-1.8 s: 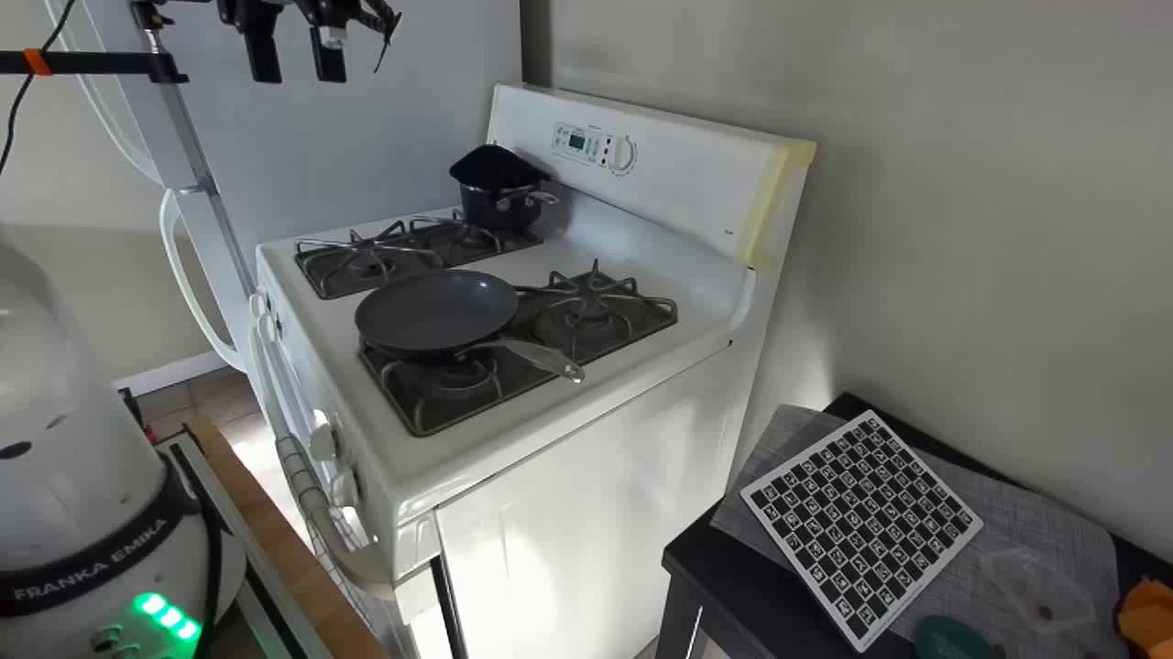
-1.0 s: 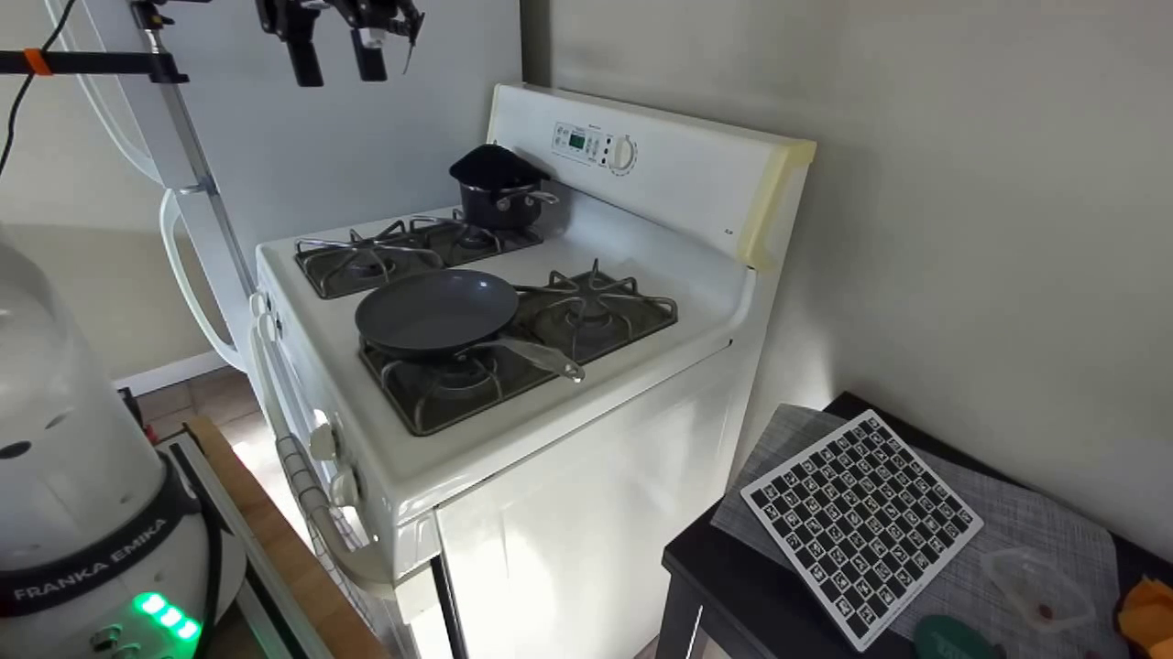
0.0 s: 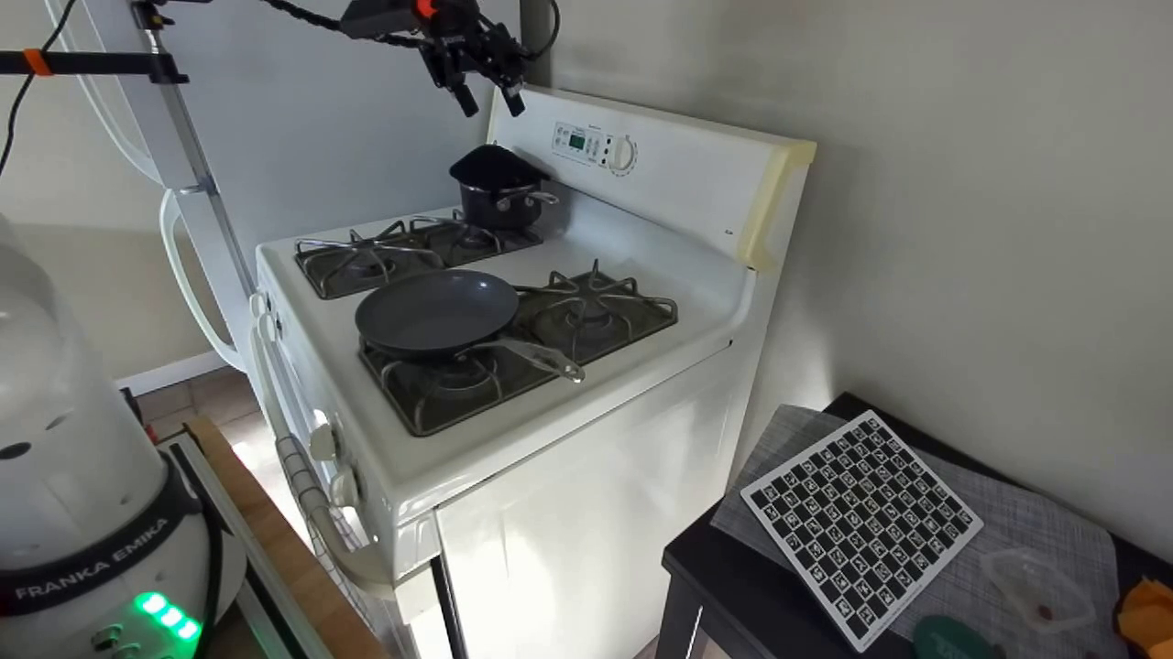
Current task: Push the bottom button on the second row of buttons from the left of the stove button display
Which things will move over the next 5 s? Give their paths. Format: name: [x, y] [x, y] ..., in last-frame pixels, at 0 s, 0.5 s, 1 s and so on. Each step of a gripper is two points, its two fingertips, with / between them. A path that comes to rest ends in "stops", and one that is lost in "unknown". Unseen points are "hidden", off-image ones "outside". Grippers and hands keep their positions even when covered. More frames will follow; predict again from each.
gripper: [520, 113]/[477, 116] [535, 118]/[493, 120] [536, 115]/[495, 116] [552, 118]/[512, 117] [564, 129]/[542, 128] [551, 141]/[551, 141] [548, 146]/[548, 146] [550, 144]/[550, 144] [554, 144]/[554, 144] stops

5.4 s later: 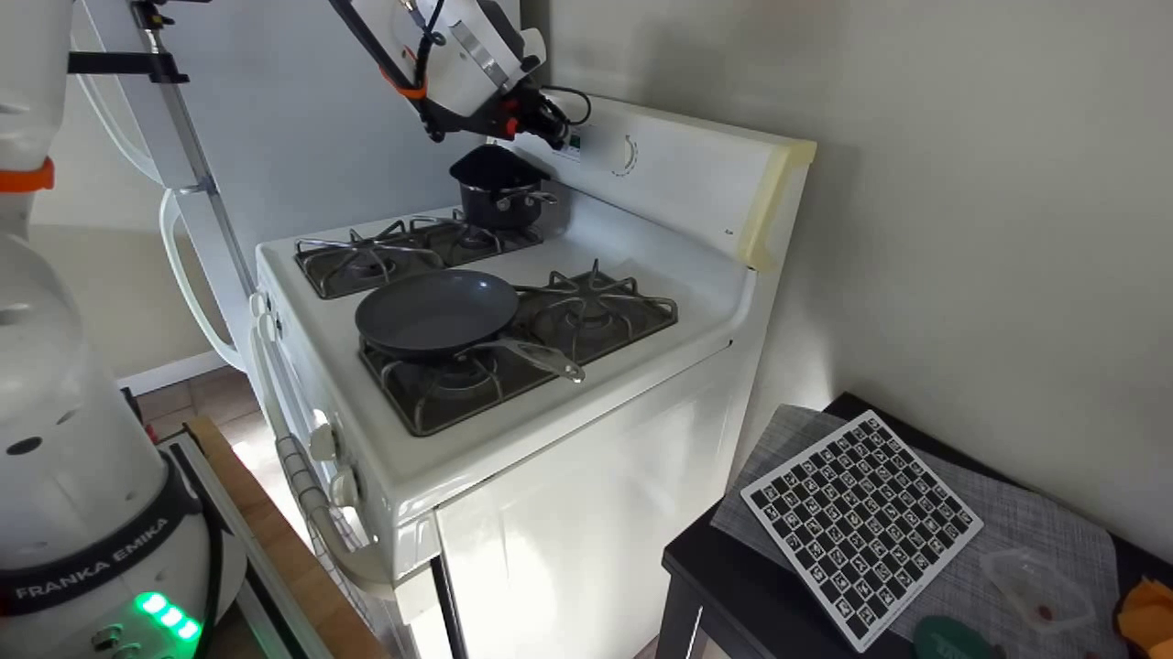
gripper: [560, 146]/[560, 146] [559, 149]/[559, 149] [561, 146]/[561, 146] [562, 147]/[562, 147] [562, 146]/[562, 146] [562, 146]/[562, 146] [562, 146]/[562, 146] [561, 144]/[549, 141] [572, 136]/[545, 130] [574, 128]/[548, 123] [565, 125]/[540, 121]

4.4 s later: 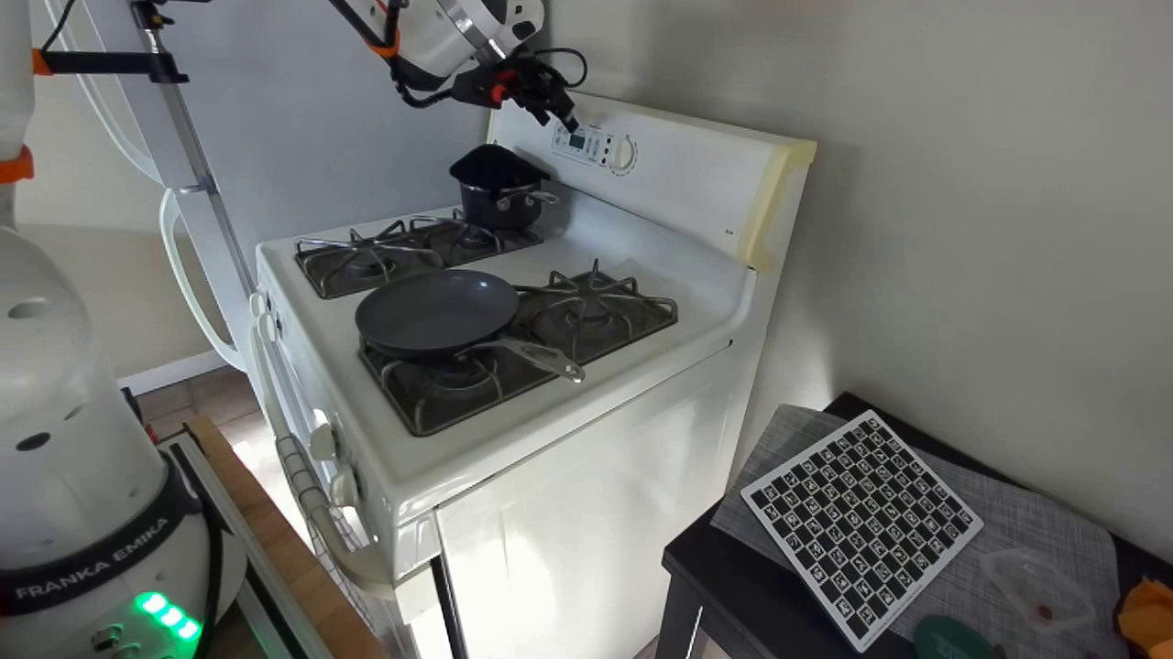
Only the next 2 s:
gripper: [575, 128]/[548, 123] [567, 126]/[541, 121] [559, 122]/[535, 117] [548, 117]/[527, 115] [526, 97]/[507, 99]

